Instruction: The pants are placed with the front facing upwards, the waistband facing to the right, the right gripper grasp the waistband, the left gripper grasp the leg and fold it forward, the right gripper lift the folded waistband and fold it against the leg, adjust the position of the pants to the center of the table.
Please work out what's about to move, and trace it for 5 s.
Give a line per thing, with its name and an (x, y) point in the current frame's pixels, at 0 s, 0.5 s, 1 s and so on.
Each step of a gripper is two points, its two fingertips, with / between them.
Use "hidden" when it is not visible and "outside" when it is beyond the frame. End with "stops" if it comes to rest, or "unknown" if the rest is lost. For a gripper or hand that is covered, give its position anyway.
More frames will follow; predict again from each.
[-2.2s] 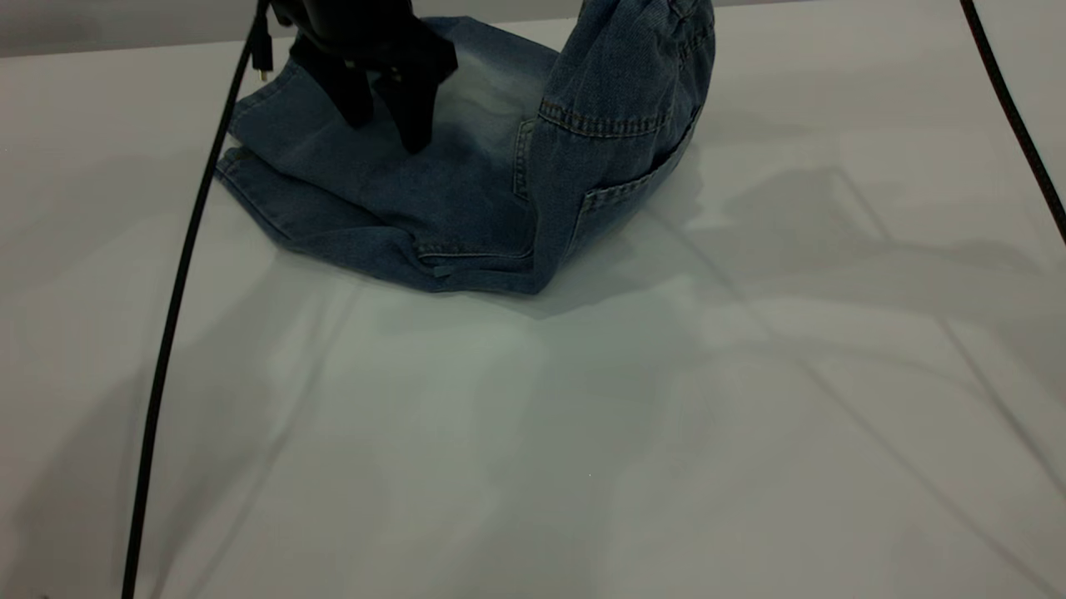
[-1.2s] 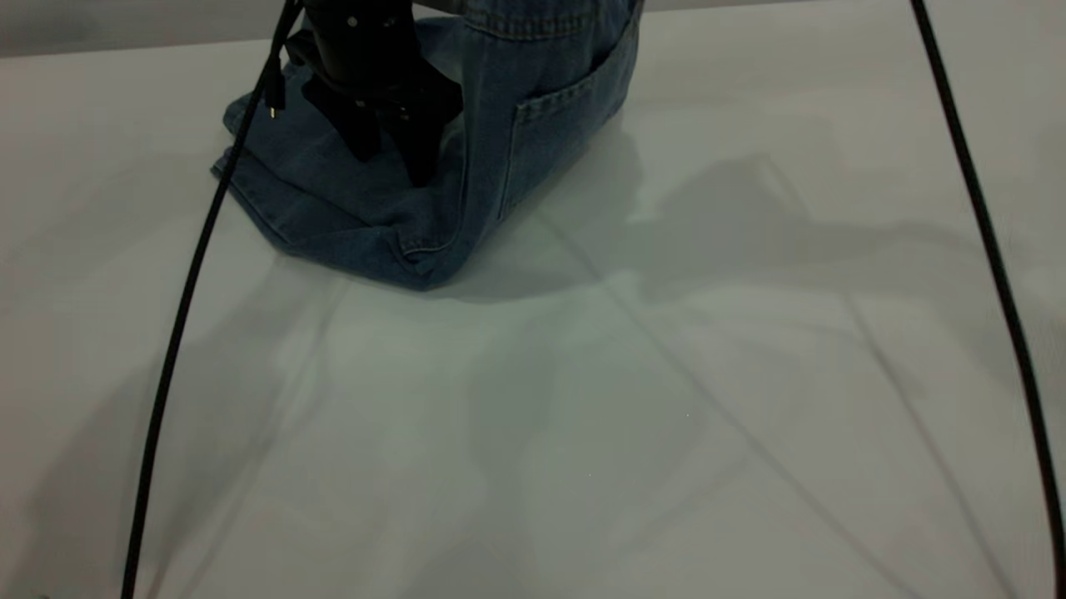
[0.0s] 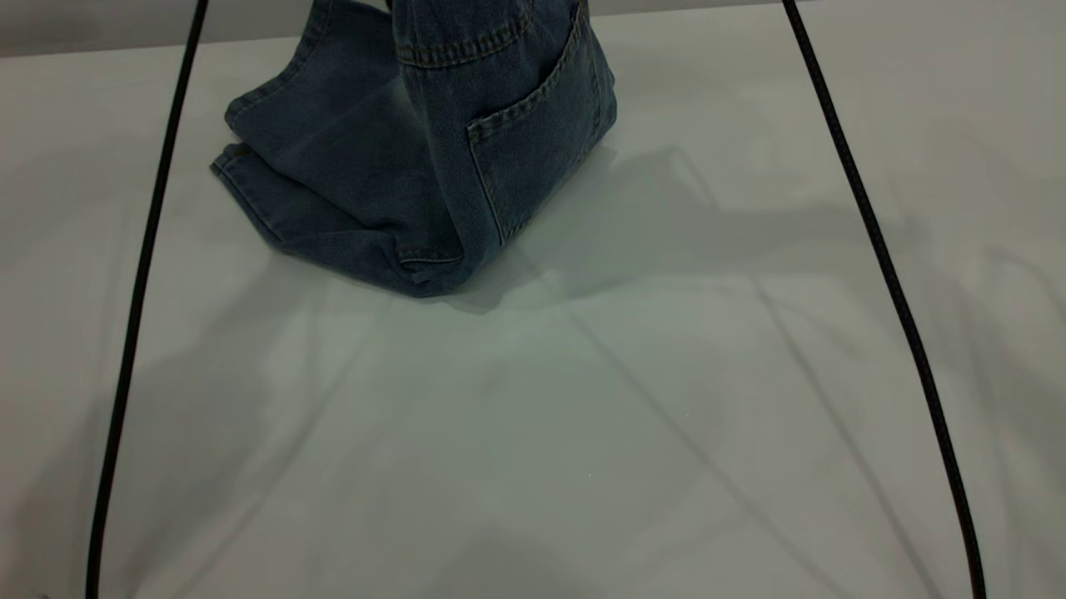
blue denim pants: (426, 141) (430, 143) (430, 146) (420, 150) (411, 151) (407, 151) (406, 151) (406, 151) (406, 151) (409, 155) (413, 160)
robot's left gripper: outside/(401, 12) outside outside outside outside outside outside outside (352, 106)/(407, 118) (365, 145)/(415, 160) (390, 188)/(438, 200)
robot's right gripper: outside outside outside (383, 1)/(389, 5) outside/(405, 1) outside outside outside outside stops

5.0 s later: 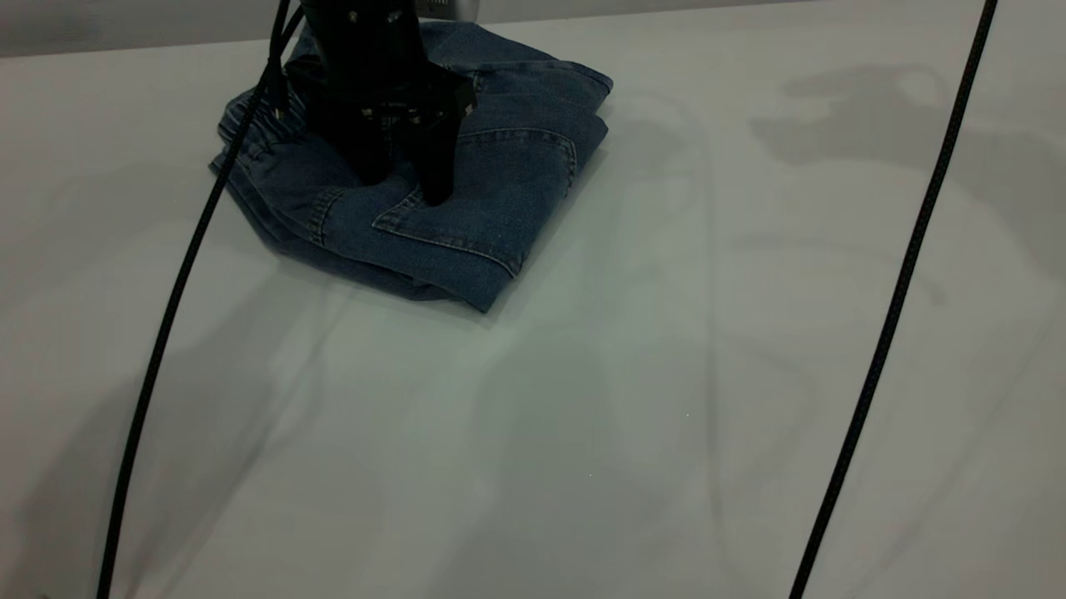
blue denim pants: (413, 160) (458, 179) (497, 194) (514, 198) (530, 202) stops
robot's left gripper: (390, 188)/(438, 200) (478, 213)/(533, 219) (575, 223)/(640, 219) (605, 210)/(672, 201) (563, 15)/(629, 19) outside outside stops

